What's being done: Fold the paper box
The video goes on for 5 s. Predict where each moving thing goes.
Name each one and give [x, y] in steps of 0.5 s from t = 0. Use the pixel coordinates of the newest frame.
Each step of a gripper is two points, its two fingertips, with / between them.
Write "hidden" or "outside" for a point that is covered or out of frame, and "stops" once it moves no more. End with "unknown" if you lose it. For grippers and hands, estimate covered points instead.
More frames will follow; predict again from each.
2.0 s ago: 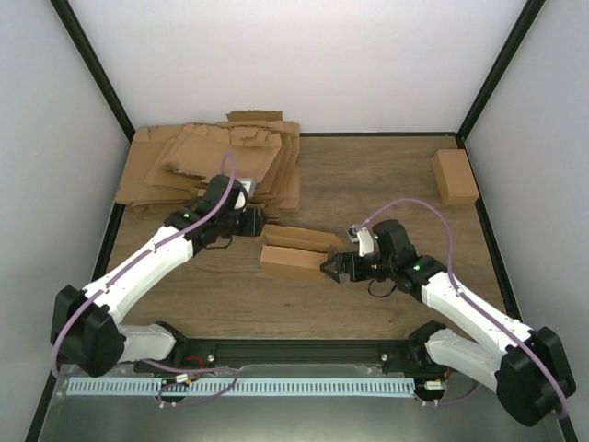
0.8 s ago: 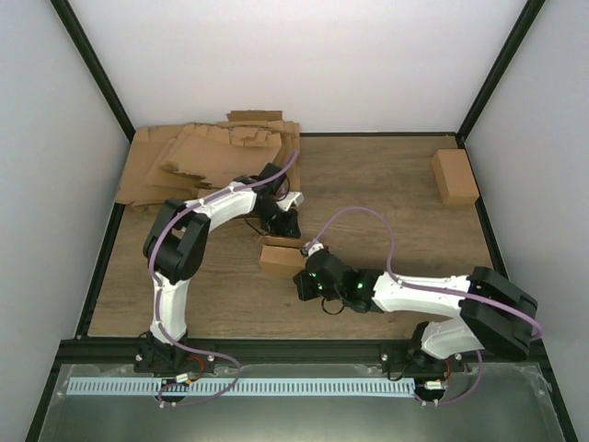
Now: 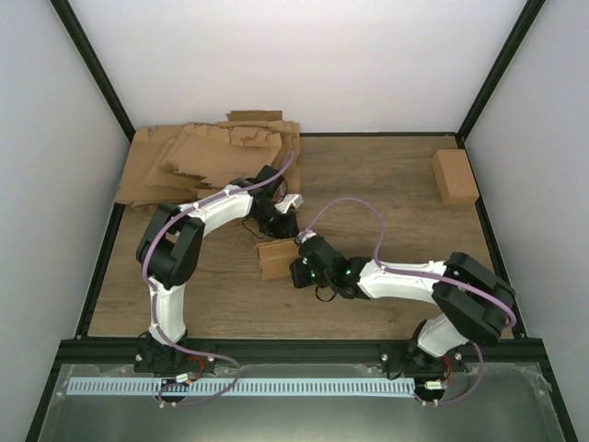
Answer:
brown cardboard box: [289, 258] [289, 258] [289, 258] [290, 258] [291, 258] [292, 258] [294, 257] [297, 257] stops
robot's left gripper: [296, 238]/[299, 238] [291, 231]/[302, 232] [258, 209]/[279, 213] [242, 250]/[259, 252] [246, 258]/[258, 260] [253, 257]/[256, 257] [256, 257]/[257, 257] [261, 258]/[261, 258] [266, 258]/[266, 258] stops
robot's right gripper: [291, 267]/[292, 267] [291, 270]/[295, 269] [291, 274]/[298, 271] [306, 254]/[316, 249] [320, 246]/[331, 240] [321, 241]/[339, 233] [326, 255]/[346, 250] [318, 254]/[336, 251] [320, 261]/[333, 258] stops

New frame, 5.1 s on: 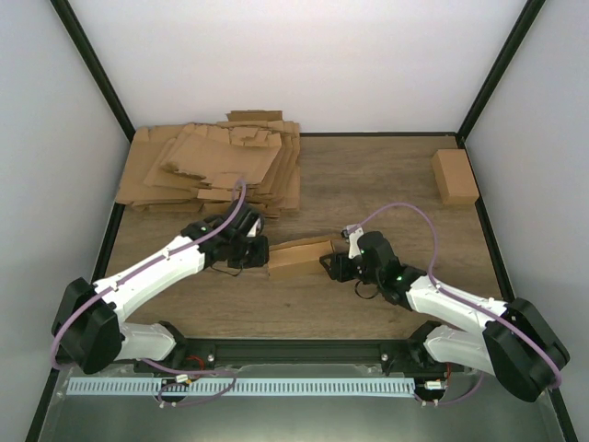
robot's left gripper: [268, 258]/[269, 258] [269, 258]/[269, 258] [270, 258]/[271, 258] [272, 258]/[272, 258] [268, 260]/[269, 260] [266, 262]/[266, 262] [263, 263]/[264, 263] [262, 263]/[262, 263] [260, 261]/[260, 261] stops
robot's right gripper: [320, 260]/[334, 257] [320, 260]/[334, 257] [320, 260]/[334, 257] [320, 260]/[335, 257] [319, 261]/[333, 258] [318, 261]/[332, 257] [318, 261]/[332, 257] [318, 264]/[336, 259] [320, 255]/[342, 245] [323, 251]/[332, 246] [323, 250]/[324, 250]

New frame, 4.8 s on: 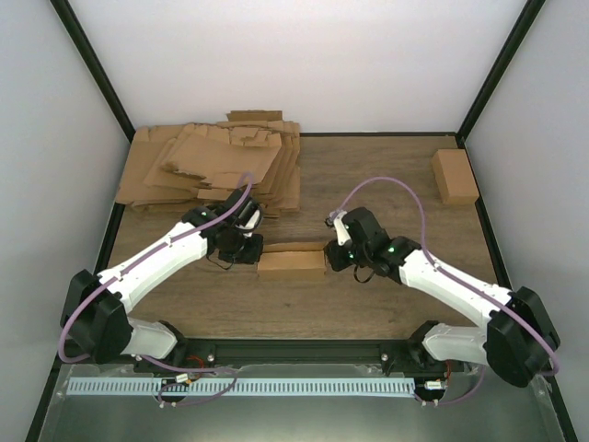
robot's left gripper: [257, 257]/[258, 257] [257, 257]/[259, 257] [258, 260]/[259, 260] [258, 265]/[259, 265] [254, 271]/[259, 271] [249, 262]/[261, 262] [253, 261]/[257, 261] [255, 262]/[256, 262] [256, 272]/[257, 272] [247, 269]/[265, 270] [245, 248]/[263, 244]
robot's right gripper: [324, 251]/[325, 250] [322, 250]/[323, 250] [322, 254]/[324, 254] [321, 257]/[323, 257] [318, 263]/[329, 262] [319, 261]/[330, 260] [324, 261]/[326, 261] [325, 263]/[325, 263] [325, 267]/[325, 267] [317, 274]/[340, 269] [324, 250]/[343, 249]

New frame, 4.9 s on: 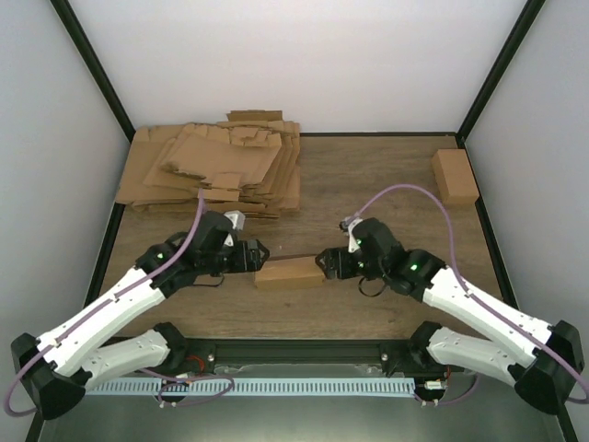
robot's left gripper: [244, 256]/[269, 253] [268, 248]/[268, 248] [267, 267]/[267, 267] [267, 261]/[267, 261] [270, 258]/[271, 258] [270, 267]/[271, 267] [271, 267]/[271, 266] [271, 266]/[272, 265] [272, 260]/[273, 259] [272, 273]/[272, 273] [273, 267]/[273, 267]
robot's right gripper: [317, 260]/[341, 256] [317, 247]/[317, 247] [318, 260]/[318, 260] [319, 265]/[319, 265] [317, 250]/[317, 250] [317, 265]/[317, 265] [315, 260]/[315, 260] [314, 254]/[314, 254] [312, 262]/[312, 262] [311, 255]/[311, 255] [309, 266]/[309, 266]

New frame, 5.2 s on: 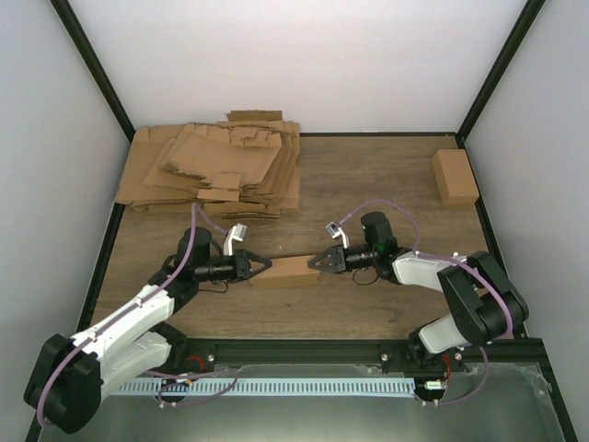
robot's left gripper: [272, 265]/[272, 265] [272, 266]/[272, 266] [271, 274]/[271, 274] [264, 260]/[264, 260] [264, 272]/[264, 272] [263, 259]/[263, 259] [264, 270]/[264, 270] [253, 253]/[261, 249] [242, 278]/[257, 253] [245, 258]/[261, 232] [269, 237]/[297, 247]
robot's right gripper: [309, 265]/[309, 265] [308, 264]/[308, 264] [307, 258]/[307, 258] [307, 262]/[307, 262] [307, 263]/[307, 263] [307, 256]/[307, 256] [307, 263]/[307, 263] [309, 253]/[314, 252] [319, 244]/[340, 253] [324, 243]/[346, 252] [327, 246]/[349, 242]

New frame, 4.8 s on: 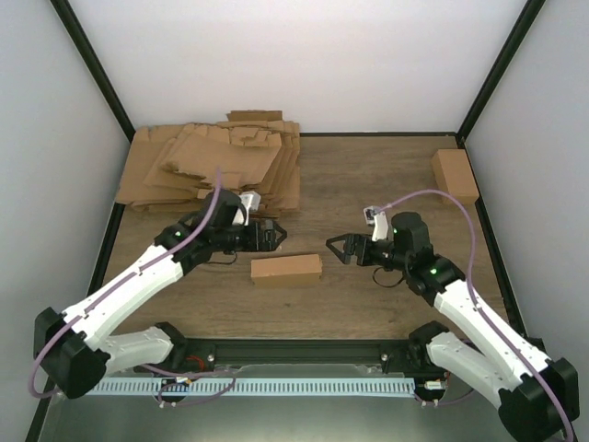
brown cardboard box: [286, 271] [286, 271] [286, 271] [286, 271] [287, 263] [295, 251] [303, 240] [310, 237] [314, 239] [315, 239] [317, 218]
robot's left gripper: [258, 236]/[287, 235] [281, 238]/[304, 264] [279, 249]/[294, 278] [282, 258]/[291, 278] [284, 253]/[290, 268] [287, 233]/[293, 251] [293, 230]/[298, 248] [296, 231]/[301, 250] [296, 234]/[301, 254] [297, 234]/[301, 254] [294, 228]/[302, 271]
robot's right gripper: [327, 243]/[349, 243] [328, 252]/[349, 247] [330, 257]/[349, 249] [329, 258]/[349, 250] [331, 251]/[354, 249] [337, 207]/[354, 231] [332, 223]/[339, 260] [333, 218]/[336, 253] [335, 220]/[337, 248] [335, 225]/[337, 247] [339, 213]/[340, 233]

